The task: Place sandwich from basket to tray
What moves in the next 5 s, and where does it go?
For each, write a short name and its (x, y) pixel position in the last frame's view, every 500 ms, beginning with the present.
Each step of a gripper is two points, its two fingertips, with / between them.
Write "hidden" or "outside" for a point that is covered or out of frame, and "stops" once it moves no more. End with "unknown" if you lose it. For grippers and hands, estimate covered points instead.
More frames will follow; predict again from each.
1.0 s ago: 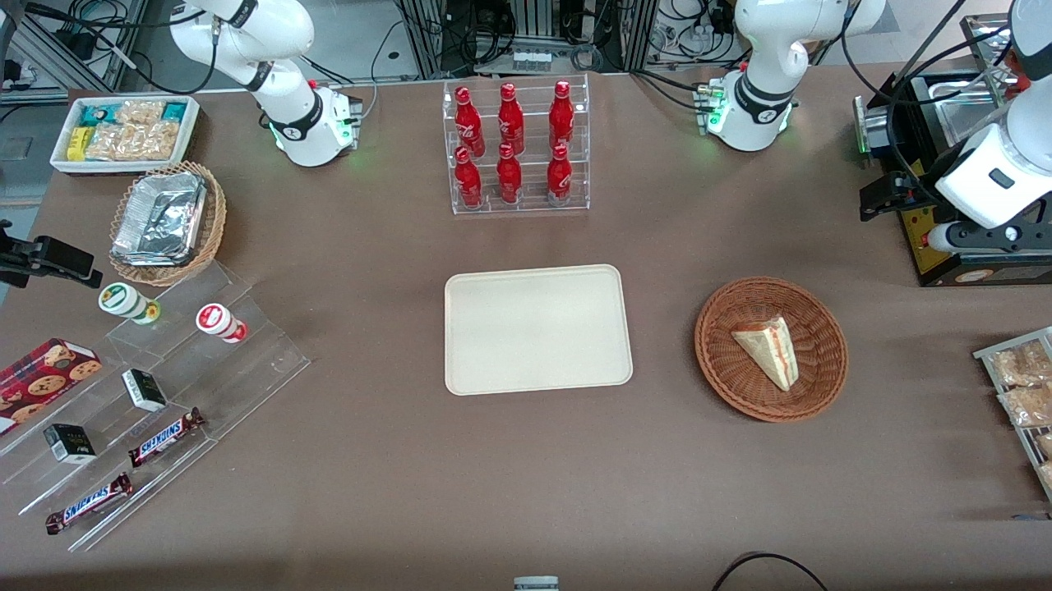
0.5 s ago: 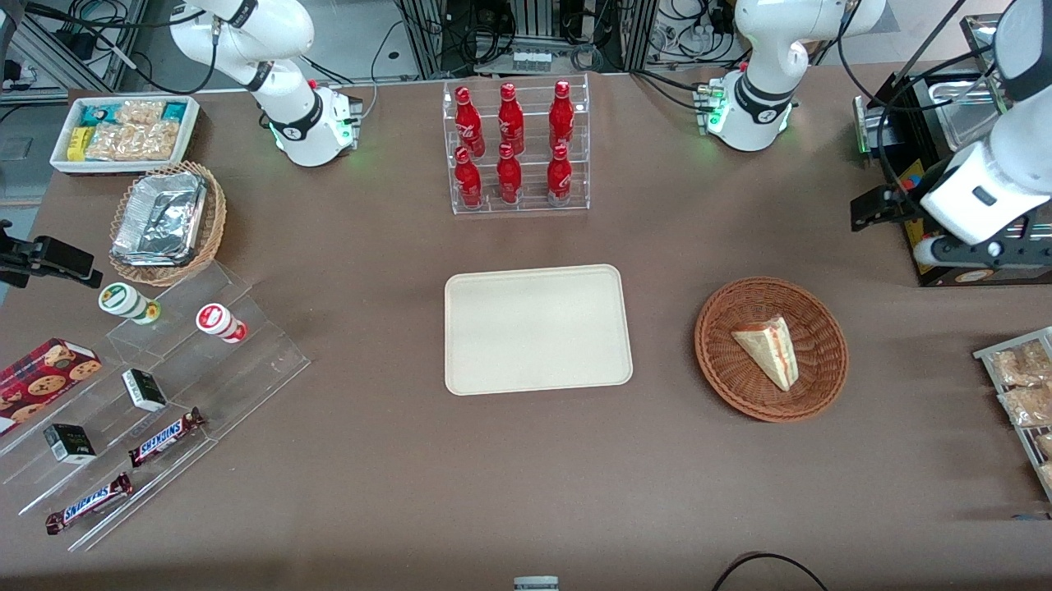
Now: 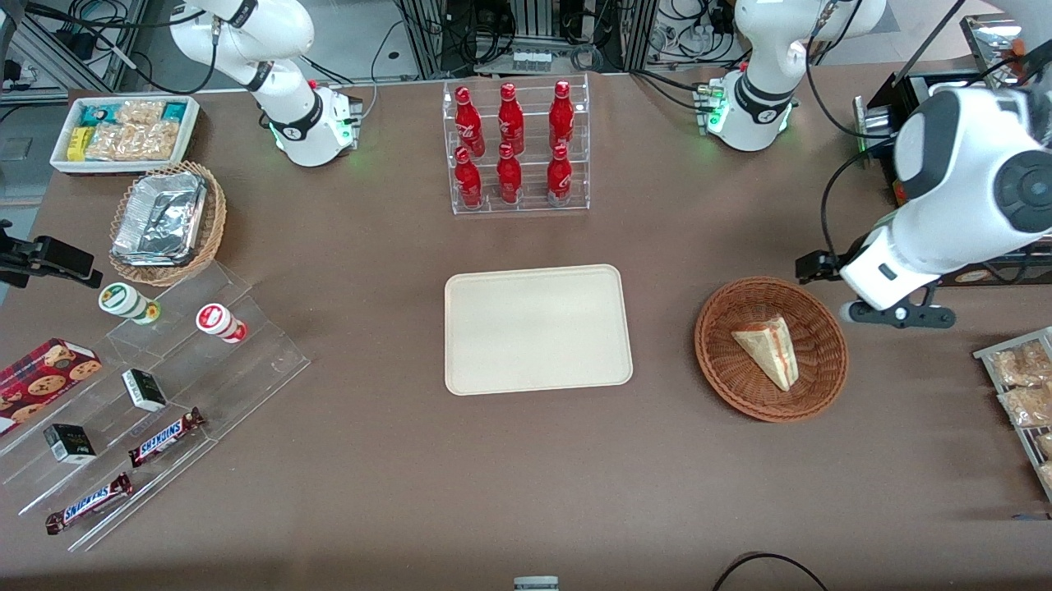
triangular sandwich: (769, 350) (769, 350) (769, 350) (769, 350) (769, 350) (771, 349) (769, 347) (741, 346) (654, 345) (571, 342) (541, 330)
gripper: (804, 278)/(861, 282) (767, 313)/(818, 313) (762, 334)/(804, 316) (766, 344)/(797, 316) (756, 351)/(787, 323) (756, 349)/(778, 328) (772, 334)/(781, 325) (737, 334)/(745, 329) (642, 332)/(650, 329) (565, 321)/(573, 319) (537, 311)/(545, 309)

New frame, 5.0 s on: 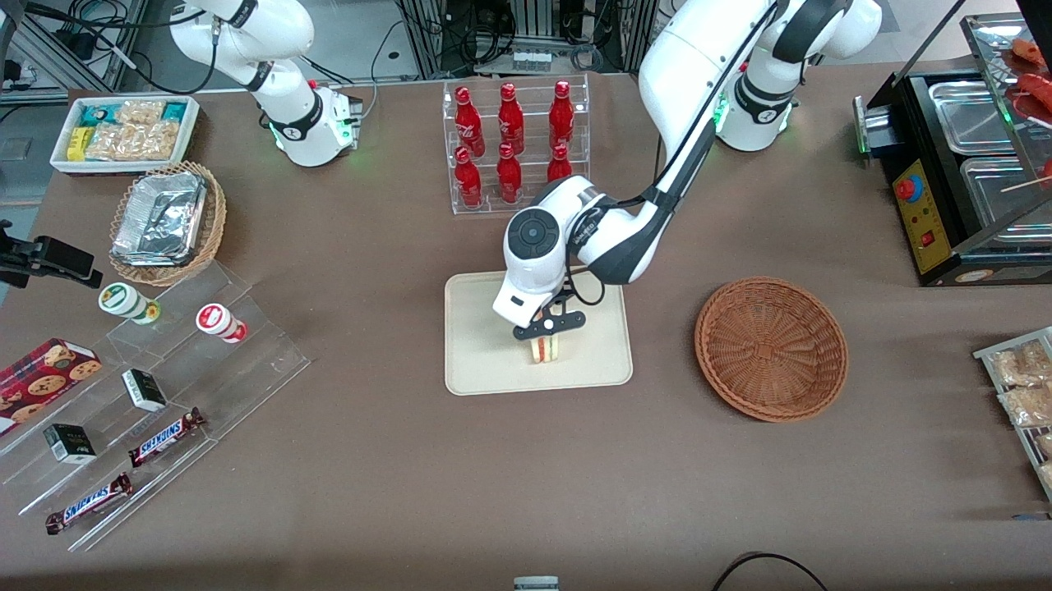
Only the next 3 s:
gripper: (537, 311)/(545, 309) (535, 315)/(543, 312) (514, 316)/(548, 306) (508, 295)/(558, 284) (594, 324)/(646, 309) (698, 324)/(754, 316) (783, 269)/(845, 269)

